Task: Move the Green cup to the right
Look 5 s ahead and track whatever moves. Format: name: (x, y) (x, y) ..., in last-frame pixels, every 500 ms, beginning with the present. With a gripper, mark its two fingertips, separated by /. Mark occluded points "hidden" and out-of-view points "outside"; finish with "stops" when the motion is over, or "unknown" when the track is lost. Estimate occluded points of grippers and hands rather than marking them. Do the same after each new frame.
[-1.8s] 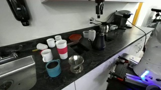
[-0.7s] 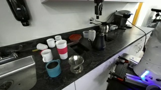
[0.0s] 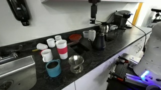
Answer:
gripper: (94, 19)/(93, 23) (93, 20)/(92, 24) (80, 27)/(79, 32) (74, 28)/(73, 33) (73, 30)/(71, 35) (71, 37)/(64, 43) (70, 37)/(63, 43) (70, 43)/(59, 48) (69, 45)/(57, 50) (68, 46)/(56, 50) (65, 50)/(53, 53)

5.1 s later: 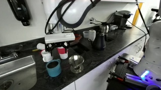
teal green mug: (54, 68) (54, 68) (54, 68) (54, 68) (53, 68) (53, 68) (52, 68) (48, 67) (41, 56) (61, 40) (86, 40)
gripper: (65, 52)/(52, 55) (65, 56)/(53, 59) (64, 57)/(52, 58) (64, 59)/(52, 58) (63, 61)/(52, 59) (62, 62)/(53, 61) (59, 61)/(55, 61) (54, 60)/(51, 59) (48, 48)/(45, 47) (66, 32)/(63, 32) (90, 34)/(88, 33)

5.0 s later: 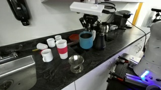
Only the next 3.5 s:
teal green mug: (86, 40) (90, 41) (91, 44) (91, 47) (91, 50) (90, 54) (89, 56) (88, 57)
gripper: (90, 34)/(88, 33) (95, 36)/(93, 35) (97, 39)/(95, 39) (97, 43)/(95, 42) (97, 48)/(96, 47) (96, 51)/(95, 50) (95, 52)/(93, 50) (97, 52)/(92, 47)

